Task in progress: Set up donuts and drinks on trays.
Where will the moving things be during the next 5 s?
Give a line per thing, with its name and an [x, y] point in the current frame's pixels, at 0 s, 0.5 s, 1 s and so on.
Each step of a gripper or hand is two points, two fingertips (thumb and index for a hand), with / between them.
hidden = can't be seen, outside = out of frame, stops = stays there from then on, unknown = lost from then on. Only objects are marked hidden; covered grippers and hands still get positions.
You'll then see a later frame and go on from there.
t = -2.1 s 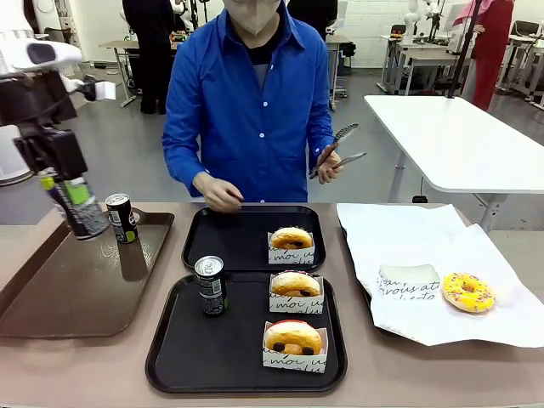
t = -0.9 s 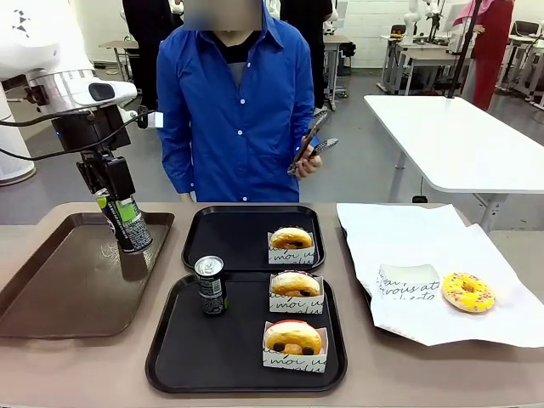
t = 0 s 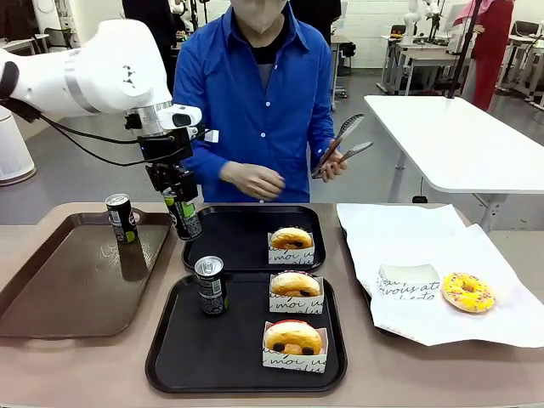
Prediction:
black soda can: [183, 214] [82, 197] [73, 198] [63, 200] [63, 200] [63, 200] [80, 198] [137, 197] [159, 197] [119, 193] [84, 190]
white paper box with lettering: [409, 282] [409, 282] [348, 233] [286, 184] [232, 172] [237, 170] [236, 173] [244, 176] [253, 182] [271, 202] [286, 218]
yellow sprinkled donut: [468, 292] [468, 292] [468, 292] [468, 292] [468, 292] [468, 292] [459, 286] [374, 206] [265, 153] [275, 184] [284, 209]
metal tongs: [342, 150] [354, 143] [367, 158] [379, 173] [439, 233] [449, 249] [441, 246] [376, 191] [304, 147] [330, 141] [348, 136]
hand on the left: [283, 178]/[283, 187] [377, 260]/[394, 263] [322, 215]/[331, 225] [266, 170]/[269, 186] [218, 155]/[220, 173] [224, 153]/[224, 172] [224, 156]/[223, 173] [229, 160]/[230, 177] [236, 167]/[240, 184] [253, 188]/[258, 204] [262, 205]/[266, 220]
hand on the right: [334, 143]/[345, 165] [348, 138]/[356, 160] [362, 149]/[365, 170] [377, 160]/[374, 181] [432, 217]/[424, 224] [440, 241]/[427, 247] [433, 236]/[424, 246] [377, 190]/[372, 198] [312, 149]/[310, 159] [337, 142]/[336, 155] [355, 136]/[355, 152]
robot's left gripper: [189, 216]/[175, 211] [78, 195]/[71, 191] [57, 201]/[52, 196] [61, 199]/[56, 194] [61, 199]/[56, 194] [61, 199]/[56, 194] [76, 198]/[70, 193] [150, 198]/[139, 190] [176, 201]/[164, 193] [184, 207]/[172, 200] [21, 180]/[20, 174]

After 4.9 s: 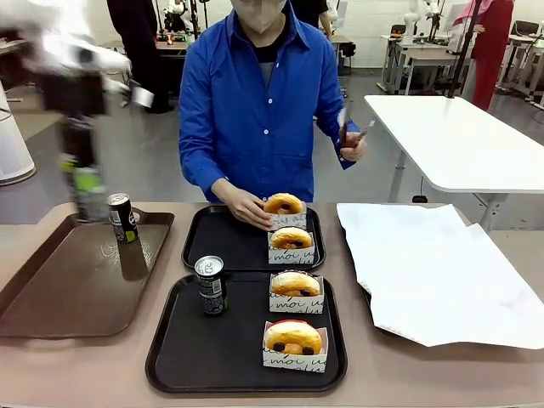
black soda can: [87, 190] [74, 187] [61, 184] [88, 189] [177, 205] [200, 209] [213, 211] [215, 219] stops
metal tongs: [350, 137] [340, 134] [330, 131] [323, 130] [326, 129] [336, 131] [343, 135] stops
hand on the left: [267, 205]/[272, 221] [241, 204]/[243, 216] [215, 202]/[214, 212] [194, 201]/[190, 208] [193, 201]/[190, 208] outside outside outside outside outside outside
hand on the right: [358, 136]/[357, 152] [344, 136]/[345, 151] [331, 136]/[333, 150] [321, 137]/[325, 150] [323, 137]/[328, 151] [334, 139]/[338, 152] [341, 143]/[345, 156] stops
robot's left gripper: [71, 188]/[66, 182] outside outside [81, 186]/[78, 178] [186, 207]/[176, 198] [205, 218]/[195, 209] [221, 212]/[211, 203] [220, 228]/[210, 218] [219, 230]/[205, 217] [213, 225]/[198, 209] [196, 185]/[174, 173]

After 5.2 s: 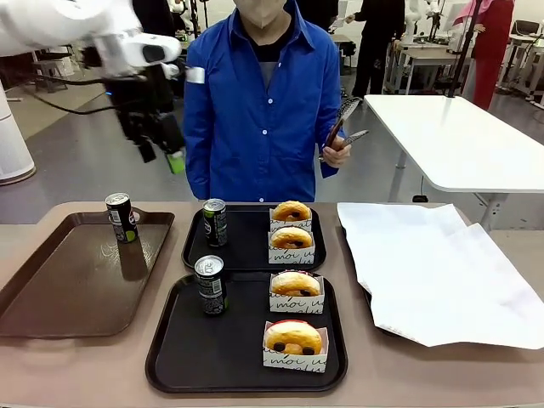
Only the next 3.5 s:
robot's left gripper: [175, 171]/[149, 162] [165, 173]/[138, 164] [170, 161]/[143, 161] [54, 107]/[36, 146] [5, 119]/[8, 163] outside stops

